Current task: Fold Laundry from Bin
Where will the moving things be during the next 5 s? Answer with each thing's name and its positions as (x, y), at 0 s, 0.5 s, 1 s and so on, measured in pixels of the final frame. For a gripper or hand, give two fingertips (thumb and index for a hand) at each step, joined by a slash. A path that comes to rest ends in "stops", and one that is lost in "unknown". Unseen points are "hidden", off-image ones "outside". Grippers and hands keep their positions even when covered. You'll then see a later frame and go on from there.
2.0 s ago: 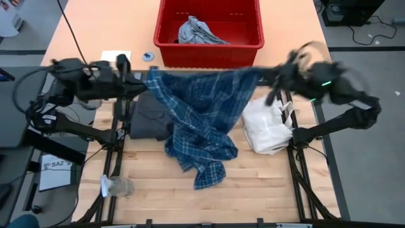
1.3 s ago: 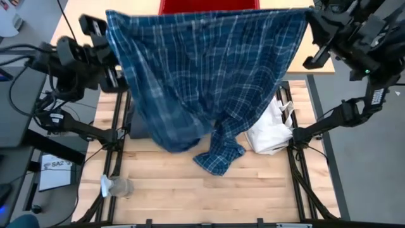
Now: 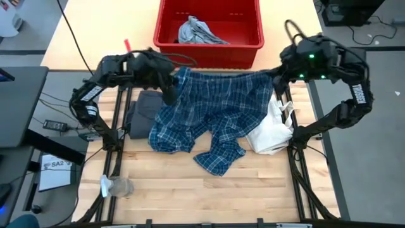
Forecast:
blue plaid pajama pants: (213, 113) (210, 114) (212, 116) (212, 122) (213, 122) (211, 124) (211, 124) (211, 124) (211, 124) (211, 124) (215, 130)
robot's left gripper: (176, 80)/(176, 81) (176, 75)/(176, 75) (197, 67)/(198, 68) (216, 66)/(216, 67) (210, 75)/(211, 76) (194, 78)/(195, 79) (205, 123)/(205, 123) (202, 154)/(202, 154) (206, 164)/(206, 164) (204, 179)/(204, 179) (203, 180)/(203, 180)
robot's right gripper: (266, 74)/(266, 74) (250, 74)/(250, 74) (245, 74)/(245, 74) (239, 73)/(239, 73) (253, 80)/(255, 79) (248, 73)/(252, 71) (240, 115)/(240, 114) (237, 151)/(237, 151) (234, 174)/(234, 174) (224, 169)/(224, 169) (222, 173)/(222, 173)

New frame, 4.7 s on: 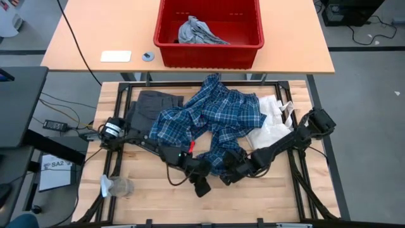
blue plaid pajama pants: (211, 124) (217, 134) (221, 141) (221, 141) stops
robot's left gripper: (206, 188)/(206, 188) (201, 172)/(201, 172) (203, 162)/(204, 162) (205, 161)/(205, 161) (202, 162)/(202, 163) (201, 164)/(201, 164) (196, 166)/(196, 166) (192, 167)/(192, 167) (188, 157)/(188, 157) (161, 127)/(166, 131) (151, 153)/(158, 154)
robot's right gripper: (222, 164)/(222, 164) (229, 193)/(229, 193) outside (242, 211)/(242, 211) (233, 202)/(233, 202) outside (231, 194)/(231, 194) (236, 221)/(236, 221) (226, 190)/(226, 190) (212, 158)/(212, 158) (210, 143)/(211, 141)

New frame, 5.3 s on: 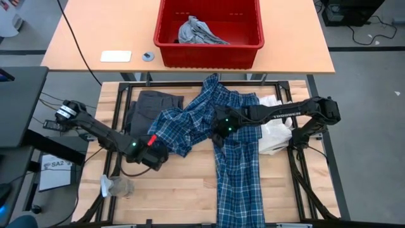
blue plaid pajama pants: (220, 144) (220, 144) (220, 145) (219, 146) (218, 148) (218, 149) (217, 150) (217, 150) (217, 153) (213, 156) (212, 156)
robot's left gripper: (150, 157)/(157, 156) (157, 152)/(164, 150) (169, 154)/(169, 154) (164, 169)/(164, 169) (156, 160)/(156, 161) (174, 177)/(175, 183) (182, 182)/(183, 188) (181, 191)/(181, 191) (168, 219)/(168, 219) (155, 220)/(154, 221) (161, 219)/(161, 221)
robot's right gripper: (209, 138)/(209, 137) (209, 139)/(209, 138) (209, 139)/(209, 139) (210, 144)/(210, 144) (213, 146)/(213, 146) (214, 152)/(215, 152) (215, 158)/(216, 157) (216, 160)/(217, 159) (217, 163)/(218, 162) (217, 163)/(217, 161) (211, 144)/(212, 142)

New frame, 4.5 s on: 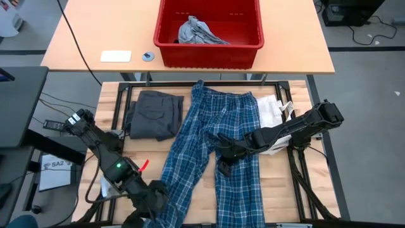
robot's left gripper: (155, 220)/(154, 221) (161, 219)/(161, 221) (152, 199)/(152, 201) (150, 164)/(158, 170) (165, 162)/(174, 163) (163, 160)/(168, 161) (163, 161)/(163, 161) (164, 163)/(164, 163) (168, 161)/(168, 161) (173, 156)/(173, 156) (173, 154)/(173, 154)
robot's right gripper: (217, 163)/(217, 161) (211, 144)/(212, 142) (204, 126)/(208, 123) (210, 111)/(214, 109) (214, 109)/(217, 106) (218, 118)/(221, 115) (208, 117)/(210, 116) (191, 95)/(198, 94) (192, 90)/(198, 91) (193, 92)/(194, 92) (192, 85)/(194, 85)

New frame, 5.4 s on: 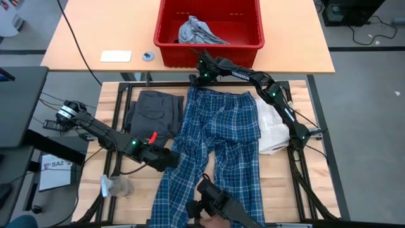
blue plaid pajama pants: (211, 157) (211, 157) (202, 147) (208, 150) (214, 154) (217, 157) stops
hand on the right: (200, 220)/(211, 214) (200, 223)/(211, 217) outside outside (254, 218)/(263, 212) (257, 218)/(266, 213) (259, 220)/(268, 215) outside outside outside outside
robot's left gripper: (172, 153)/(172, 153) (168, 151)/(168, 151) (147, 148)/(147, 148) (162, 151)/(162, 151) (216, 154)/(216, 154) (236, 156)/(236, 156) (241, 150)/(244, 151) (227, 138)/(234, 143) (208, 121)/(215, 127) (199, 120)/(204, 126) (189, 105)/(195, 109)
robot's right gripper: (192, 86)/(198, 86) (190, 89)/(190, 89) (174, 63)/(174, 63) (187, 71)/(187, 71) (220, 78)/(220, 78) (232, 89)/(232, 89) (236, 82)/(239, 79) (240, 76)/(244, 74) (237, 115)/(241, 112) (231, 152)/(235, 148) (225, 155)/(229, 150)

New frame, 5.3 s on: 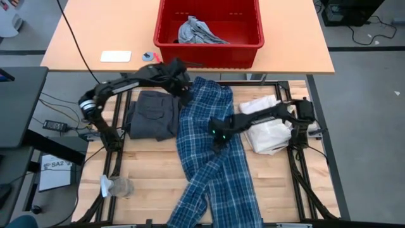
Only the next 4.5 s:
robot's left gripper: (186, 96)/(191, 101) (184, 98)/(188, 103) (186, 129)/(190, 136) (183, 178)/(189, 182) (185, 208)/(191, 211) (195, 205)/(200, 210) (196, 208)/(198, 210) (198, 205)/(203, 209) (195, 204)/(201, 208) (195, 201)/(198, 204)
robot's right gripper: (216, 144)/(219, 140) (214, 124)/(217, 120) (217, 142)/(221, 138) (223, 164)/(225, 158) (236, 189)/(237, 182) (240, 193)/(242, 186) (242, 196)/(245, 189) (247, 196)/(249, 190) stops

